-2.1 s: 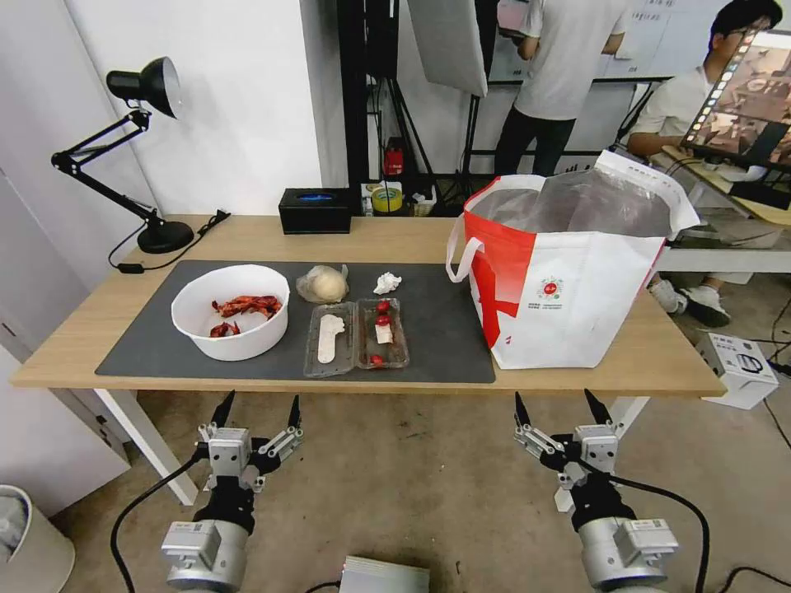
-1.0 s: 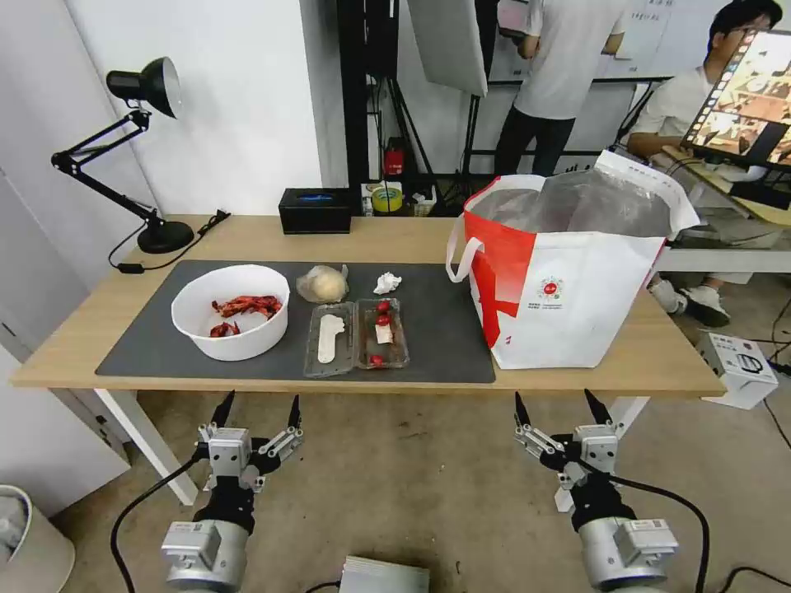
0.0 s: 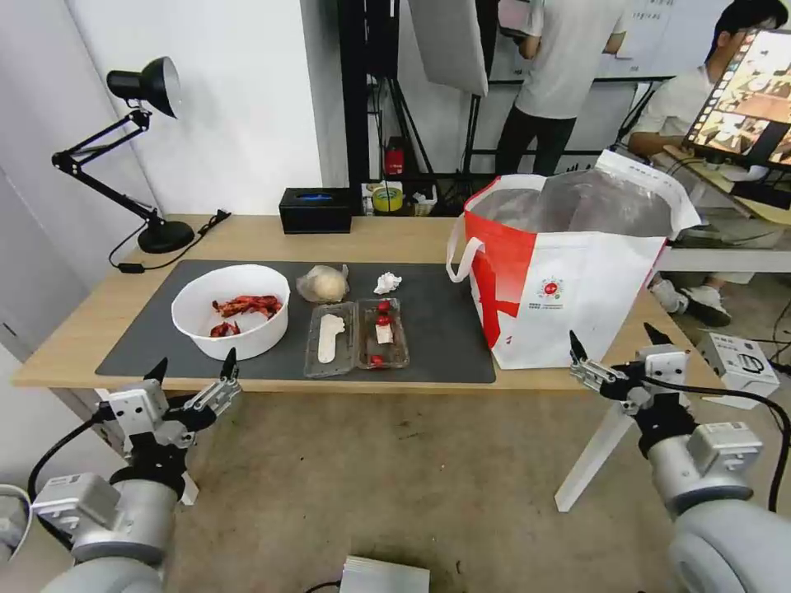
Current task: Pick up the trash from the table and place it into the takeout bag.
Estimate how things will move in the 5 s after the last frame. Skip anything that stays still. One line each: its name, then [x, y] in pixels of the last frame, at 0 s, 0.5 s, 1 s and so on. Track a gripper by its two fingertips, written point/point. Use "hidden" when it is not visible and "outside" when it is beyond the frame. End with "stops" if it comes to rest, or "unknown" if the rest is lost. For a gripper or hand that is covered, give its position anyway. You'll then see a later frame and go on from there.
clear plastic clamshell container: [357, 336] [357, 336] [357, 336] [357, 336] [357, 336] [357, 336] [357, 336] [357, 336] [364, 332] [375, 330] [381, 330]
robot's left gripper: [163, 364]/[234, 351] [214, 367]/[272, 357] [254, 363]/[298, 346] [304, 368]/[332, 341] [335, 374]/[358, 343] [358, 372]/[377, 338] [350, 375]/[369, 341] [337, 372]/[356, 339] [327, 350]/[347, 317] [347, 329]/[373, 302] [360, 334]/[393, 327]
robot's right gripper: [647, 328]/[572, 335] [643, 326]/[570, 332] [640, 331]/[568, 337] [644, 338]/[573, 342] [648, 342]/[576, 346] [662, 349]/[589, 352] [667, 346]/[593, 347] [668, 347]/[594, 347] [668, 345]/[594, 345] [667, 352]/[593, 351] [664, 364]/[590, 363]

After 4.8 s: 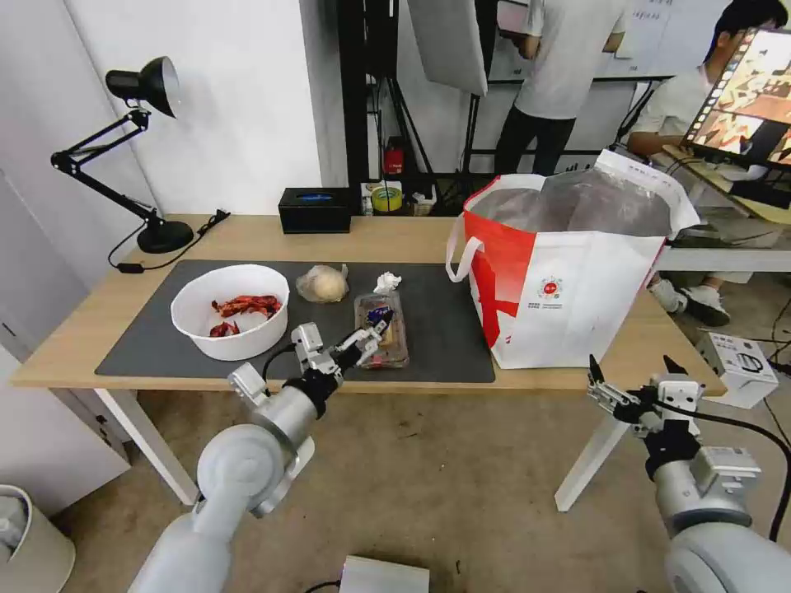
robot's left gripper: [360, 331]/[391, 312] [354, 333]/[378, 336] [380, 330]/[380, 330] [375, 336]/[375, 336] [373, 338]/[373, 338] [365, 338]/[365, 338] [374, 344]/[374, 344] [386, 349]/[386, 349] stops
robot's right gripper: [666, 360]/[592, 359] [642, 367]/[573, 368] [609, 349]/[547, 350] [551, 356]/[499, 355] [494, 351]/[451, 344] [441, 324]/[402, 310] [424, 330]/[387, 315] [423, 336]/[386, 320] [416, 334]/[379, 319] [398, 336]/[377, 327] [391, 333]/[390, 332]

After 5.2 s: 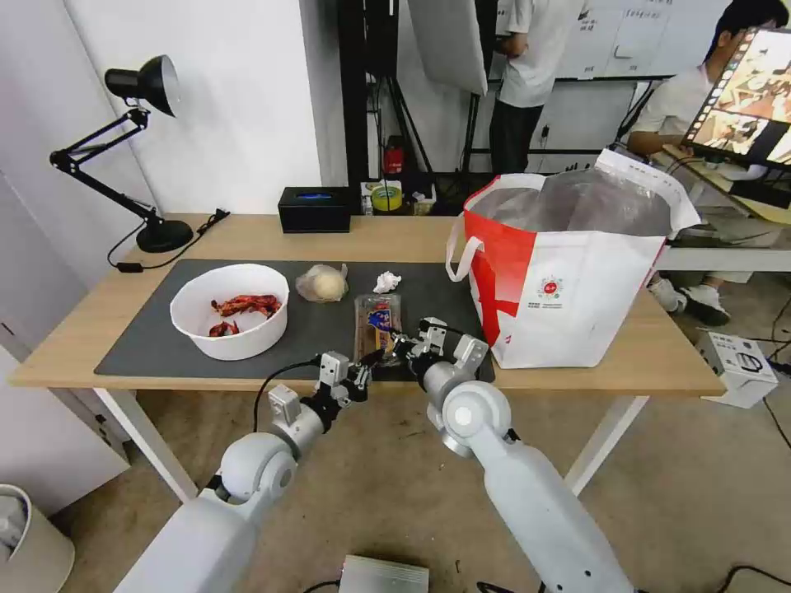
clear plastic clamshell container: [379, 330] [378, 330] [376, 328] [375, 323] [380, 301] [404, 240] [458, 181] [526, 165] [593, 149] [609, 166] [612, 191]
robot's left gripper: [383, 351]/[383, 351] [382, 351]/[382, 351] [367, 340]/[378, 344] [309, 332]/[345, 341] [249, 348]/[296, 353] [218, 353]/[265, 353] [202, 351]/[251, 352] [172, 357]/[224, 357] [155, 372]/[211, 371] [171, 385]/[226, 386] [174, 381]/[227, 382]
robot's right gripper: [391, 332]/[391, 332] [393, 333]/[393, 333] [388, 326]/[387, 326] [384, 323]/[384, 323] [390, 302]/[389, 302] [413, 240]/[413, 240] [510, 135]/[510, 135] [598, 109]/[598, 108] [628, 134]/[628, 134] [640, 176]/[640, 176] [631, 182]/[631, 181]

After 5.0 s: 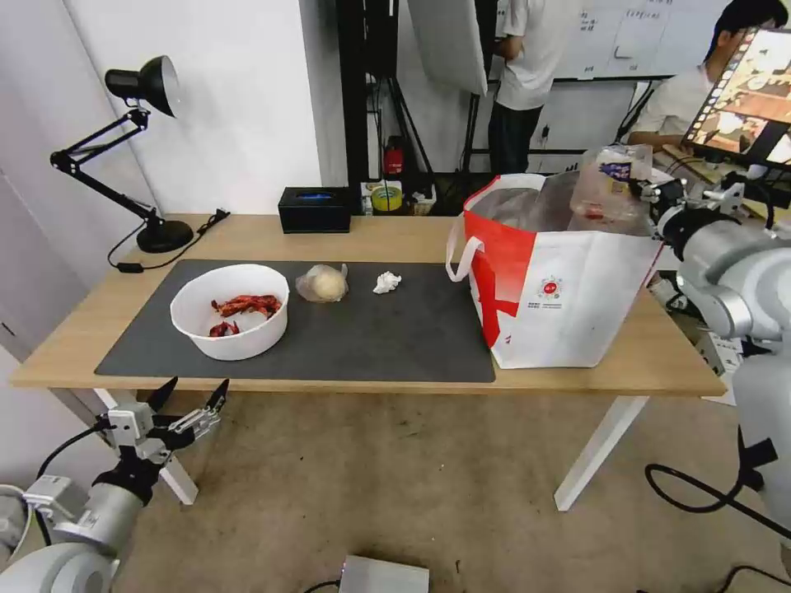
clear plastic clamshell container: [612, 191] [604, 206] [588, 208] hidden hidden hidden hidden hidden hidden hidden hidden
robot's left gripper: [174, 381]/[227, 382] [177, 379]/[230, 379] [172, 380]/[226, 381] [168, 382]/[223, 382] [164, 384]/[220, 384] [159, 390]/[217, 390] [160, 397]/[218, 395] stops
robot's right gripper: [631, 182]/[631, 181] [623, 192]/[623, 191] [621, 202]/[619, 190] [623, 191]/[617, 151] [603, 172]/[571, 145] [581, 235]/[532, 231] [589, 278]/[532, 277] [559, 323]/[503, 320] [541, 363]/[485, 361] [539, 374]/[481, 374] [534, 372]/[476, 372]

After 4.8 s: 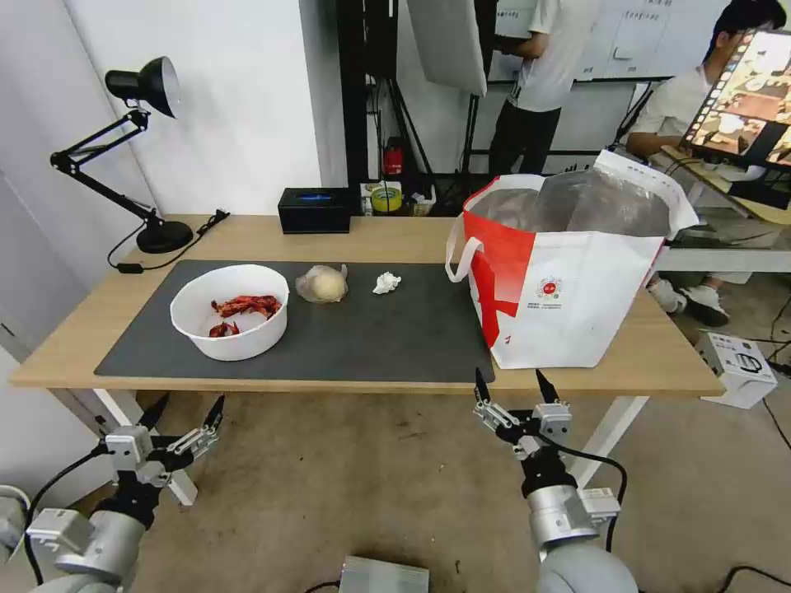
robot's left gripper: [165, 399]/[223, 399] [159, 400]/[218, 400] [157, 403]/[217, 404] [147, 410]/[209, 408] [142, 408]/[204, 406] [139, 406]/[201, 404] [140, 406]/[202, 404] [145, 407]/[207, 406] [149, 412]/[210, 410] [154, 415]/[214, 413] [156, 415]/[215, 412]
robot's right gripper: [536, 373]/[478, 373] [519, 361]/[462, 362] [476, 328]/[423, 334] [437, 287]/[386, 294] [417, 248]/[369, 254] [401, 249]/[356, 248] [400, 264]/[358, 257] [408, 273]/[366, 266] [410, 283]/[369, 279] [406, 281]/[372, 278] [394, 283]/[383, 282]

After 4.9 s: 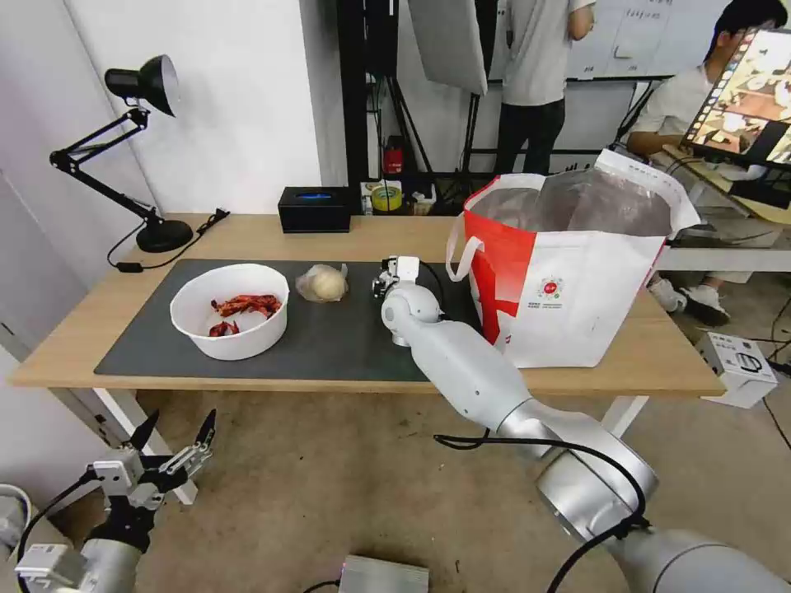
crumpled white tissue: hidden hidden hidden [403, 283] [436, 299] [469, 314] [511, 288] [564, 199] [579, 168] [577, 175] [566, 204]
robot's left gripper: [155, 415]/[214, 413] [158, 415]/[217, 412] [151, 415]/[211, 412] [149, 415]/[209, 412] [151, 416]/[210, 412] [163, 408]/[220, 406] [162, 402]/[218, 401] [165, 399]/[221, 398] [160, 397]/[216, 396] [160, 393]/[216, 392] [155, 387]/[210, 387]
robot's right gripper: [397, 282]/[380, 280] [387, 285]/[386, 285] [383, 276]/[382, 276] [393, 285]/[393, 285] [423, 318]/[423, 318] [470, 337]/[470, 337] [504, 279]/[503, 279] [558, 188]/[558, 188] [594, 138]/[594, 138] [575, 179]/[565, 177] [574, 199]/[564, 197]

